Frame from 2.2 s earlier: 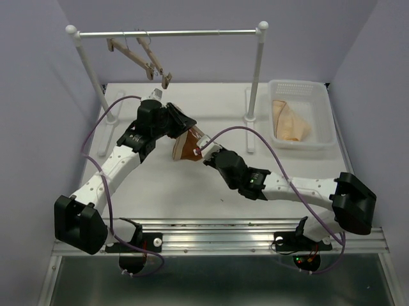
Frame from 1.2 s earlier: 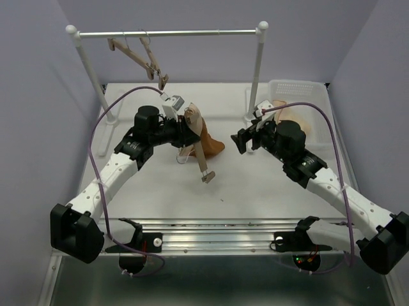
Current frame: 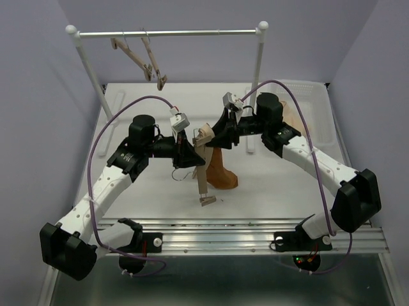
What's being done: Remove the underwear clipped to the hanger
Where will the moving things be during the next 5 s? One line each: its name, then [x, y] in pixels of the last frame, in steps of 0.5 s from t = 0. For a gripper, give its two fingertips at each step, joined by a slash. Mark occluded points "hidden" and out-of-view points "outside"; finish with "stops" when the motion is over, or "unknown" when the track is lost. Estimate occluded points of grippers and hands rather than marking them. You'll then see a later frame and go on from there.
brown underwear with beige waistband: [216, 163] [216, 160] [217, 159] [219, 159] [220, 159] [221, 159] [221, 159] [221, 158] [221, 158] [230, 144] [248, 113]
wooden clip hanger: [201, 168] [204, 163] [208, 157] [209, 156] [210, 156] [210, 156] [210, 155] [210, 155] [210, 155] [207, 155] [200, 154]
robot's left gripper: [205, 160]/[206, 161] [204, 151]/[209, 159] [196, 149]/[208, 158] [184, 128]/[197, 149] [199, 128]/[208, 148] [203, 126]/[211, 145] [206, 127]/[213, 142] [208, 129]/[213, 140] [208, 130]/[210, 135] [203, 131]/[206, 136] [190, 129]/[194, 130]
robot's right gripper: [206, 144]/[205, 137] [206, 138]/[206, 138] [214, 130]/[214, 130] [215, 136]/[215, 135] [214, 137]/[214, 137] [214, 138]/[214, 138] [213, 138]/[213, 138] [213, 137]/[213, 137] [213, 136]/[213, 136] [215, 132]/[215, 132] [245, 87]/[245, 87]

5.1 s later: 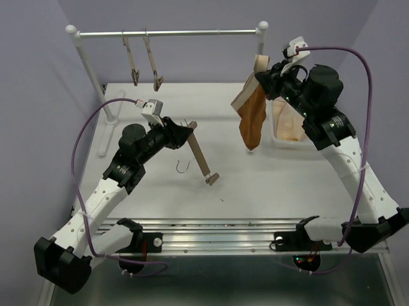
brown underwear with beige waistband: [252, 106] [280, 99] [294, 114] [301, 117] stops
wooden clip hanger: [199, 154] [197, 148] [195, 144] [197, 143] [199, 146] [202, 147] [203, 145] [203, 129] [199, 95] [191, 68] [188, 48]
robot's left gripper: [187, 127]/[192, 128] [181, 122]/[186, 121] [178, 119]/[183, 117] [177, 121]/[181, 118] [177, 124]/[181, 120] [176, 127]/[181, 123] [177, 127]/[188, 116] [172, 123]/[187, 109] [135, 130]/[149, 113] [124, 138]/[138, 120] [124, 138]/[139, 120]
robot's right gripper: [259, 71]/[259, 71] [310, 61]/[310, 61] [287, 88]/[310, 86] [209, 157]/[218, 137] [196, 173]/[205, 152] [200, 159]/[209, 148] [206, 153]/[209, 150] [204, 135]/[208, 133] [193, 86]/[197, 84] [180, 68]/[184, 67] [185, 57]/[189, 56]

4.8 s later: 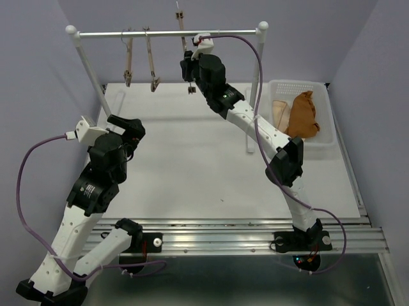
wooden clip hanger: [186, 52] [193, 45] [202, 42] [200, 59] [202, 64] [210, 43] [216, 41] [218, 42] [221, 50] [244, 60] [260, 65]
robot's left gripper: [124, 138]/[139, 120] [125, 138]/[140, 121] [131, 136]/[147, 120] [129, 136]/[145, 120] [130, 139]/[146, 122] [135, 136]/[151, 120] stops
robot's right gripper: [182, 61]/[187, 60] [194, 47]/[198, 47] [197, 50]/[201, 49] [198, 54]/[200, 54] [201, 61]/[203, 60] [208, 40]/[210, 39] [212, 37]/[214, 36] [216, 42]/[220, 41] [208, 57]/[231, 51] [222, 54]/[247, 44] [228, 67]/[253, 58]

